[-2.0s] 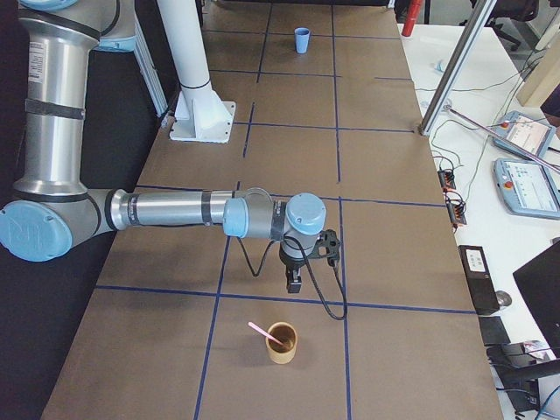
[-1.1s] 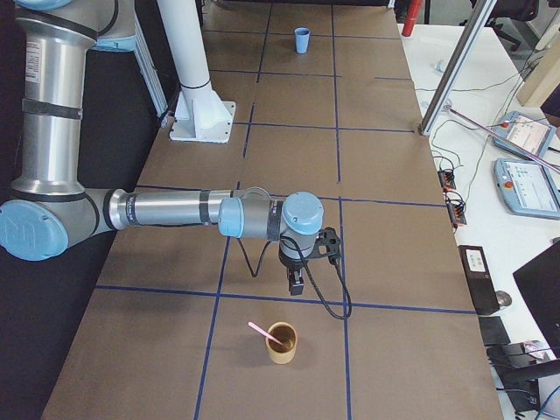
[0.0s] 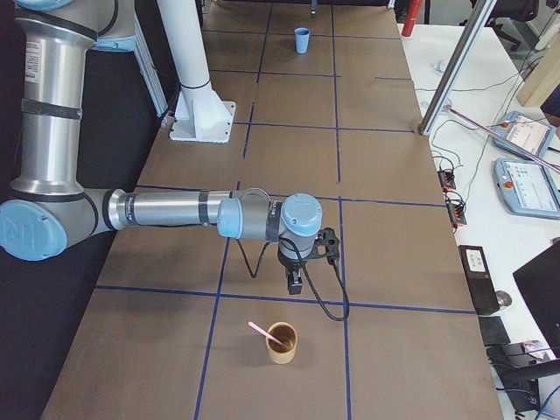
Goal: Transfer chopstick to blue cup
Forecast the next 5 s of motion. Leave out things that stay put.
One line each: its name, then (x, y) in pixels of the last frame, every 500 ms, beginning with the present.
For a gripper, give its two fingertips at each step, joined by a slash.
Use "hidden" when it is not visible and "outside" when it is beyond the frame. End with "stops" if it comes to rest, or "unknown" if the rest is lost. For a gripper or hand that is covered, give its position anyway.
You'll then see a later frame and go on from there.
blue cup: (302, 40) (302, 40) (302, 40) (308, 42) (314, 53) (311, 75) (309, 97) (307, 113) stops
robot's left gripper: (312, 12)/(312, 18) (304, 21)/(303, 27) (300, 31)/(299, 36) (300, 35)/(300, 36) (317, 47)/(317, 47) (314, 85)/(314, 85) (307, 97)/(307, 98) (305, 107)/(305, 107) (305, 108)/(305, 109) (307, 95)/(311, 101) (325, 65)/(332, 68)
robot's right gripper: (287, 257)/(292, 287) (287, 257)/(291, 287) (287, 257)/(291, 287) (287, 257)/(291, 287) (287, 254)/(292, 285) (286, 254)/(290, 284) (286, 248)/(289, 279) (287, 244)/(290, 274) (287, 243)/(290, 274) (289, 243)/(294, 273) (292, 248)/(297, 277)

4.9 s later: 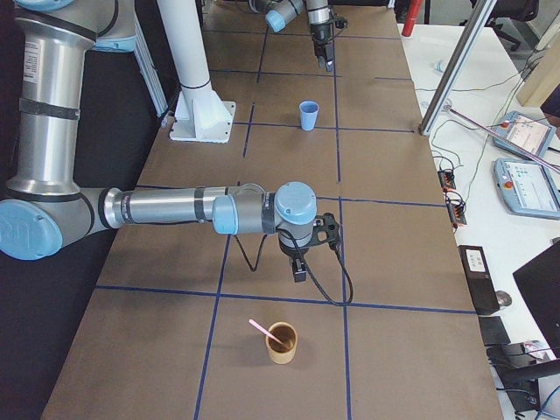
pink chopstick: (270, 336) (270, 336) (270, 336) (270, 336) (270, 336) (271, 335) (272, 331) (274, 326) (275, 323) (290, 284) (314, 222)
robot's left gripper: (322, 69)/(329, 73) (332, 58)/(340, 62) (335, 55)/(343, 58) (335, 52)/(343, 55) (335, 50)/(343, 53) stops
robot's right gripper: (291, 244)/(298, 274) (280, 271)/(279, 303) (261, 293)/(255, 326) (258, 302)/(250, 334) (263, 312)/(256, 340) (264, 320)/(259, 335) (263, 322)/(262, 326) (266, 318)/(265, 321) (257, 314)/(256, 317) (263, 286)/(262, 289) (302, 231)/(302, 234)

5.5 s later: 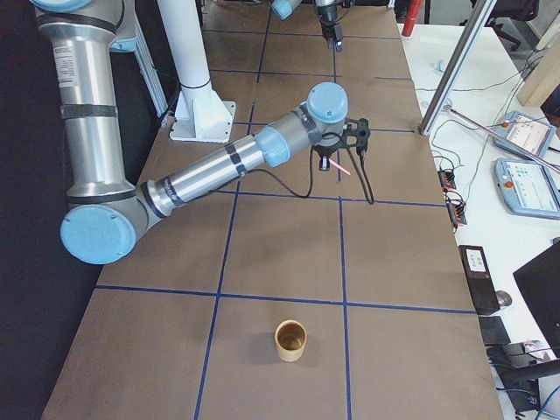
pink chopstick: (337, 165) (317, 100) (313, 95) (310, 98) (304, 103) (300, 108) stops
robot's left gripper: (332, 49)/(340, 52) (333, 50)/(341, 53) (333, 51)/(340, 53) (333, 51)/(340, 53) (333, 51)/(341, 53) (334, 49)/(342, 52) (338, 43)/(343, 47) (342, 20)/(343, 27) outside outside outside
robot's right gripper: (325, 156)/(325, 159) (312, 90)/(312, 92) (300, 73)/(300, 75) (306, 86)/(305, 88) (306, 92)/(305, 94) (310, 85)/(309, 96) (332, 100)/(327, 122) (346, 159)/(346, 183) (336, 224)/(344, 252) (328, 250)/(337, 279) (310, 262)/(317, 292)

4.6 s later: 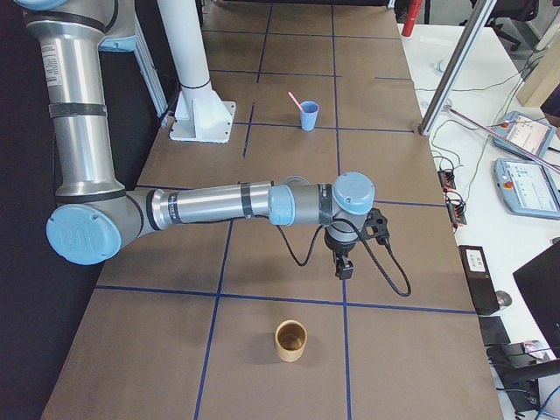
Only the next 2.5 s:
robot's right gripper: (326, 254)/(334, 284) (306, 262)/(314, 293) (304, 258)/(312, 288) (303, 258)/(310, 288) (304, 254)/(311, 284) (300, 257)/(306, 286)

